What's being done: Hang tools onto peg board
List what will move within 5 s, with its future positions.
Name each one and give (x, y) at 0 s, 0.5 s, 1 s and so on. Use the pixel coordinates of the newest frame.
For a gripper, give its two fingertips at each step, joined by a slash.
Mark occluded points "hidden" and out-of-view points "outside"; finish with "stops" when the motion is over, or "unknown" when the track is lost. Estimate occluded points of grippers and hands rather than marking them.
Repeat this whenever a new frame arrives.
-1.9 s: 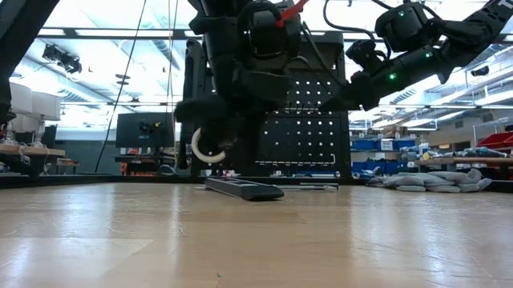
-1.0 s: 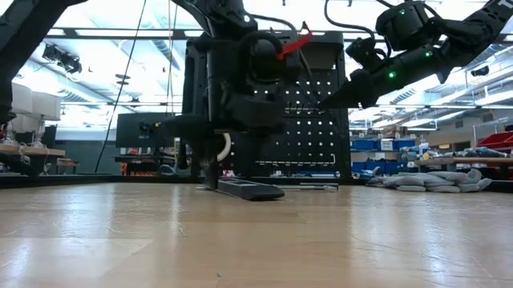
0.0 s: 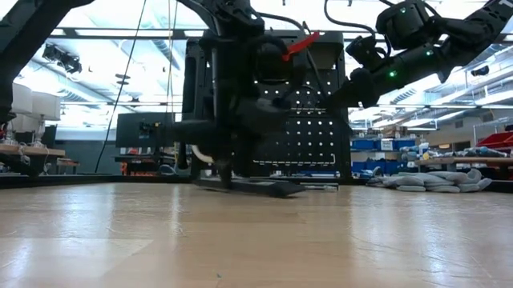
silver and black spirit level: (248, 187) (197, 193) (185, 194) (185, 194) (187, 194) (198, 168) (223, 103) (255, 78) (249, 86) (241, 94) (242, 93)
robot's left gripper: (243, 178)/(230, 183) (244, 135)/(240, 137) (209, 128)/(201, 125) (196, 168)/(172, 174) (189, 198)/(151, 205) (198, 183)/(185, 190) (217, 86)/(215, 94) (251, 80)/(250, 86) (248, 92)/(246, 93) (240, 101)/(238, 100) (242, 99)/(240, 96)
robot's right gripper: (318, 106)/(319, 105) (333, 101)/(335, 99) (334, 103)/(336, 102) (331, 103)/(333, 102) (331, 102)/(333, 102) (331, 102)/(333, 102) (330, 100)/(332, 99) (321, 85)/(321, 78) (298, 66)/(296, 50) (277, 78)/(272, 59) (269, 85)/(265, 70)

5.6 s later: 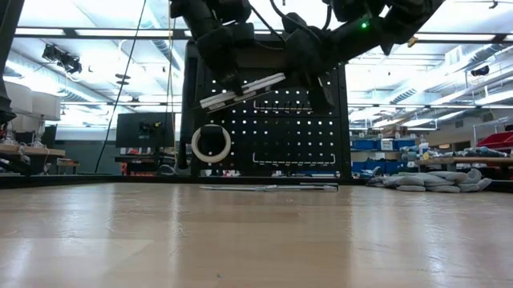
silver and black spirit level: (243, 91) (256, 86) (269, 80) (282, 74) (280, 71) (274, 69) (271, 82) (282, 78) (282, 73) (281, 68) (279, 64)
robot's left gripper: (243, 100)/(241, 95) (230, 74)/(229, 70) (230, 74)/(231, 70) (243, 77)/(247, 72) (240, 78)/(246, 72) (240, 78)/(246, 72) (239, 82)/(245, 76) (233, 85)/(241, 83) (238, 61)/(243, 72) (237, 57)/(240, 73) (236, 66)/(238, 79)
robot's right gripper: (272, 87)/(271, 82) (290, 89)/(289, 84) (306, 74)/(306, 70) (304, 75)/(304, 70) (300, 72)/(301, 68) (292, 73)/(293, 68) (291, 84)/(292, 80) (300, 83)/(300, 78) (313, 71)/(312, 67) (311, 75)/(310, 71) (308, 60)/(306, 55)

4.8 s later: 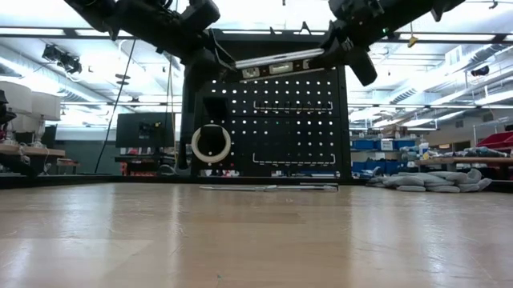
silver and black spirit level: (280, 65) (279, 63) (278, 62) (276, 64) (274, 68) (279, 74) (288, 74) (292, 78) (292, 85) (290, 90) (279, 85)
robot's left gripper: (236, 63)/(240, 76) (239, 71)/(239, 73) (238, 70)/(239, 72) (234, 69)/(234, 71) (236, 66)/(237, 68) (239, 69)/(240, 73) (230, 67)/(233, 75) (227, 81)/(233, 86) (222, 72)/(228, 73) stops
robot's right gripper: (309, 65)/(308, 60) (309, 63)/(308, 58) (306, 57)/(305, 48) (283, 60)/(283, 46) (266, 68)/(265, 56) (271, 76)/(270, 72) (282, 81)/(282, 78) (283, 69)/(284, 64) (278, 86)/(278, 81) (284, 93)/(284, 88) (282, 93)/(281, 89)

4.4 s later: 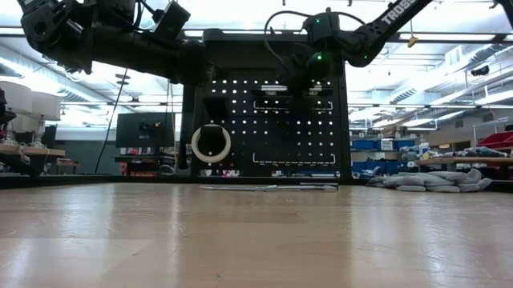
silver and black spirit level: (292, 90) (281, 86) (271, 82) (277, 87) (285, 96) (291, 101) stops
robot's left gripper: (223, 73)/(229, 74) (223, 74)/(229, 75) (223, 73)/(229, 74) (223, 73)/(229, 75) (223, 74)/(229, 75) (223, 74)/(229, 76) (223, 74)/(229, 76) (223, 74)/(229, 75) (223, 74)/(229, 76) (221, 81)/(227, 84) (224, 106)/(226, 108)
robot's right gripper: (285, 93)/(285, 88) (283, 91)/(283, 87) (263, 84)/(264, 80) (268, 91)/(268, 87) (278, 97)/(278, 92) (285, 103)/(286, 96) (284, 99)/(286, 89) (290, 93)/(294, 83) (277, 88)/(282, 78) (258, 114)/(261, 107) (284, 168)/(283, 165)

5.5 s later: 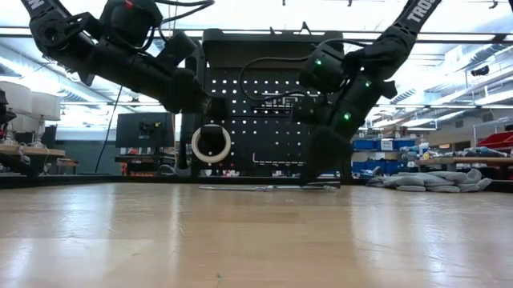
folding hex key set: (321, 185) (323, 186) (323, 185) (326, 183) (320, 176) (297, 152) (292, 144) (298, 153) (299, 157) stops
robot's left gripper: (224, 108)/(227, 110) (224, 107)/(227, 109) (224, 109)/(227, 111) (224, 109)/(227, 111) (224, 109)/(227, 111) (215, 121)/(217, 124) (224, 110)/(226, 111) (225, 107)/(227, 107) (225, 109)/(226, 110) (224, 110)/(226, 110) (223, 118)/(225, 116)
robot's right gripper: (304, 190)/(305, 187) (303, 177)/(302, 174) (313, 180)/(313, 177) (320, 192)/(319, 190) (318, 190)/(318, 189) (274, 145)/(275, 142) (278, 137)/(279, 133) (292, 151)/(293, 144) (290, 153)/(292, 143) (277, 125)/(281, 115) (284, 139)/(285, 137)

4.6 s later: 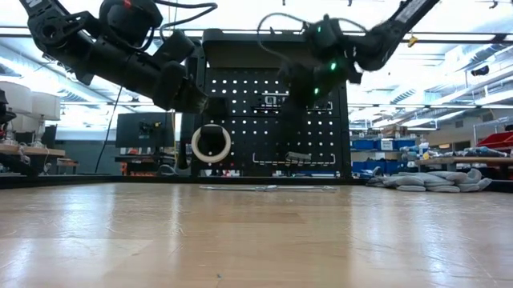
large silver combination wrench: (295, 188) (295, 188) (295, 188) (294, 186) (293, 184) (295, 183) (294, 186) (294, 188) (294, 188) (290, 167) (287, 146)
robot's left gripper: (224, 111)/(226, 111) (222, 120)/(225, 119) (224, 119)/(227, 117) (224, 118)/(227, 116) (228, 110)/(230, 108) (258, 113)/(262, 111) (283, 174)/(287, 176) (298, 170)/(300, 172) (304, 187)/(306, 190) (311, 195)/(312, 196) (299, 151)/(299, 151)
robot's right gripper: (275, 117)/(279, 108) (293, 151)/(293, 149) (304, 172)/(306, 170) (319, 197)/(320, 193) (315, 189)/(315, 189) (315, 179)/(315, 179) (313, 177)/(313, 177) (315, 177)/(315, 175) (335, 169)/(334, 167) (332, 165)/(332, 164) (324, 136)/(325, 136)

